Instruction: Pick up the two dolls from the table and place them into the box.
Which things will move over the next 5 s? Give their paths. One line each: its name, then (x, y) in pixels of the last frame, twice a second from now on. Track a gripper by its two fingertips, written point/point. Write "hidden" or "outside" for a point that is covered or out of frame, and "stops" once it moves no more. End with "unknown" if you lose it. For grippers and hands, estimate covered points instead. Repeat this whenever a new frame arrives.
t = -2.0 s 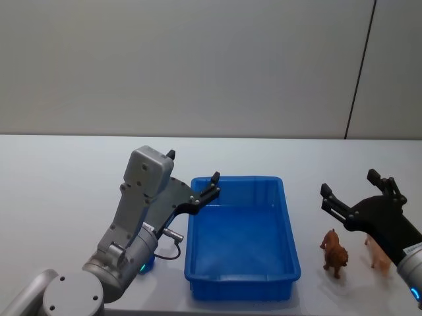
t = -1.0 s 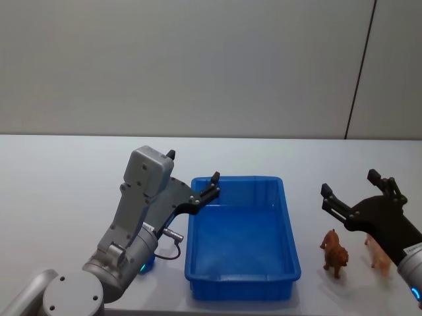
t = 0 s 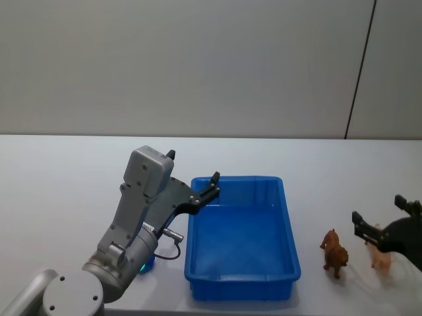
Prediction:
pink toy pig: (378, 250) (378, 250) (378, 250) (378, 250) (379, 246) (377, 213) (343, 186) (288, 202) (230, 255) (224, 255) (224, 255)
robot's right gripper: (353, 214)/(393, 197) (357, 237)/(395, 219) (358, 253)/(395, 236) (359, 263)/(390, 250) (368, 257)/(383, 251) (365, 226)/(379, 221) (335, 194)/(349, 188) (282, 208)/(294, 200) (253, 231)/(275, 213) (263, 221)/(298, 196) (298, 216)/(334, 195)

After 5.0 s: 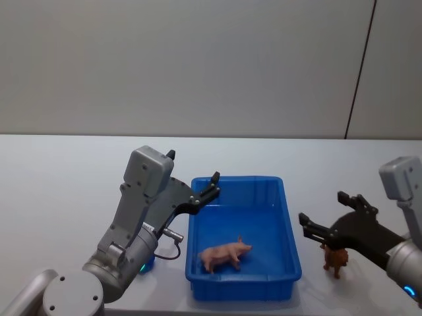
brown toy lion: (334, 253) (334, 253) (334, 253) (335, 248) (335, 232) (320, 198) (288, 215) (234, 226) stops
robot's left gripper: (170, 156)/(211, 177) (170, 156)/(211, 177) (170, 156)/(211, 177) (170, 156)/(211, 177) (170, 156)/(211, 177) (170, 156)/(211, 177) (170, 156)/(211, 177) (170, 156)/(211, 177) (170, 156)/(211, 177) (170, 156)/(211, 177) (160, 171)/(202, 192)
robot's right gripper: (298, 216)/(334, 195) (312, 237)/(347, 216) (313, 257)/(346, 236) (322, 257)/(342, 244) (328, 239)/(343, 230) (316, 202)/(333, 193) (280, 210)/(296, 199) (256, 235)/(285, 213) (272, 225)/(307, 200) (295, 214)/(329, 190) (302, 210)/(336, 187)

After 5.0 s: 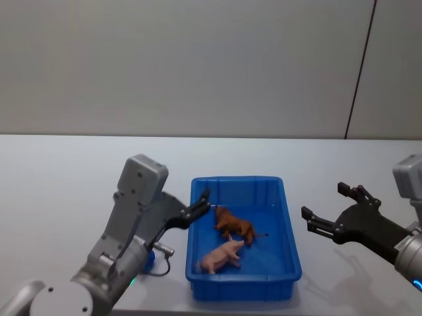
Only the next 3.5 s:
round blue toy: (143, 259) (143, 259) (143, 259) (143, 258) (142, 257) (142, 246) (160, 222) (192, 189)
robot's left gripper: (160, 171)/(202, 192) (137, 201)/(179, 218) (127, 224)/(167, 240) (123, 237)/(160, 253) (123, 246)/(155, 261) (130, 248)/(149, 256) (143, 210)/(159, 219) (183, 179)/(196, 189)

